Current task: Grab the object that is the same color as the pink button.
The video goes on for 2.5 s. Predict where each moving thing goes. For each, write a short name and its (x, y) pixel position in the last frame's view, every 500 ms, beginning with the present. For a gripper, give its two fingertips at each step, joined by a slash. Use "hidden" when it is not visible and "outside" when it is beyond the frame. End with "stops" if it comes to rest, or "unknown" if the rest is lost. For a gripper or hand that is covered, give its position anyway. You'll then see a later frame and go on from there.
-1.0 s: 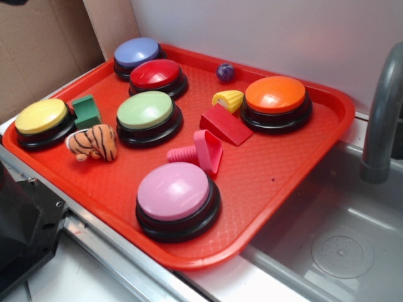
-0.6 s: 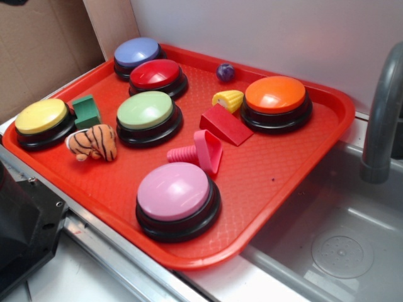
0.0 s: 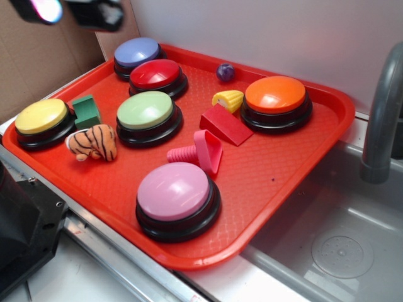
pink plastic screw: (200, 153) (200, 153) (202, 156) (205, 159) stops
black robot gripper: (45, 22)/(88, 28) (119, 68)/(174, 75) (150, 107)/(201, 113) (181, 146)/(227, 152) (192, 152)/(227, 156) (198, 150)/(222, 154)

